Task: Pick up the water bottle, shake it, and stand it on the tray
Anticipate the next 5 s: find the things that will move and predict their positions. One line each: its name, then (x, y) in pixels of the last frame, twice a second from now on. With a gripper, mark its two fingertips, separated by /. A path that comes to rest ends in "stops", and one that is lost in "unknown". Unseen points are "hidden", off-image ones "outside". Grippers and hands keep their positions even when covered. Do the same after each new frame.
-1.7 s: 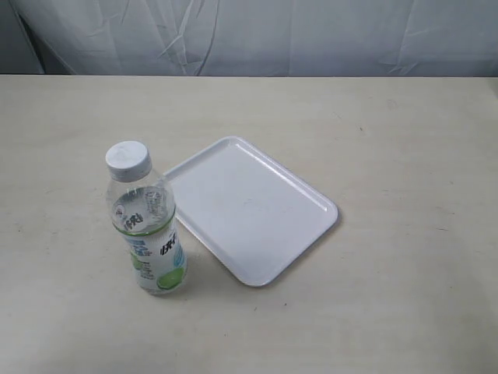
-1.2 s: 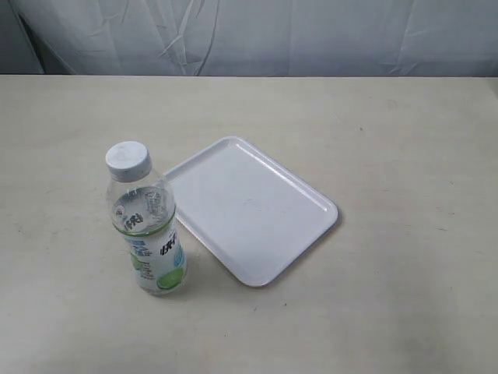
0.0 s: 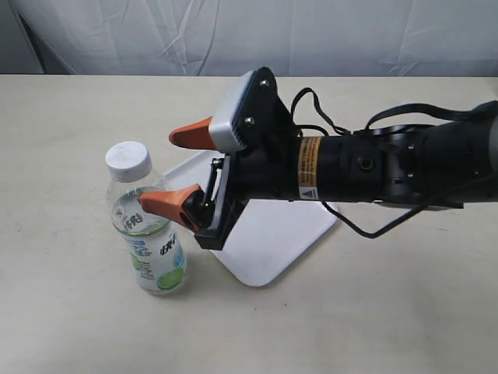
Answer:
clear plastic water bottle: (146, 221) (145, 223) (142, 225) (141, 225) (138, 222) (151, 207) (216, 142) (205, 134) (266, 102) (271, 89) (255, 82)
robot's right gripper: (141, 200)/(173, 138) (127, 212)/(160, 158) (118, 246)/(149, 190) (118, 243)/(150, 188) (96, 251)/(129, 195) (106, 232)/(137, 189) (192, 155)/(233, 127) (196, 166)/(239, 137) (259, 97)/(306, 89) (200, 123)/(246, 97) (241, 90)/(289, 72)

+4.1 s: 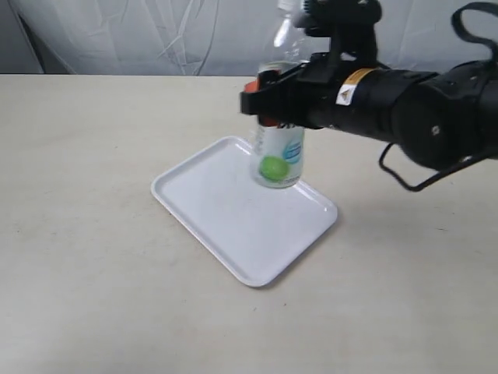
clear plastic water bottle: (283, 93) (268, 87) (252, 81) (244, 94) (241, 120) (239, 139) (237, 132) (238, 138) (243, 143) stops
robot's right gripper: (244, 95)/(292, 88) (241, 108)/(287, 89) (230, 85)/(279, 68) (207, 107)/(252, 94) (209, 142)/(250, 127) (207, 144)/(250, 127) (205, 138)/(249, 119) (207, 141)/(251, 123) (204, 153)/(256, 129) (200, 156)/(260, 125) (193, 94)/(263, 64)

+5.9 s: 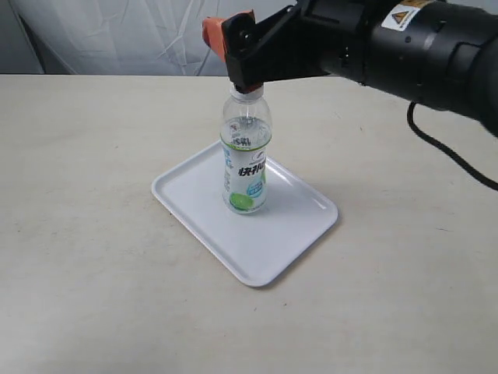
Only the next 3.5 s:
robot's right gripper: (209, 30)/outside outside outside outside outside outside stops

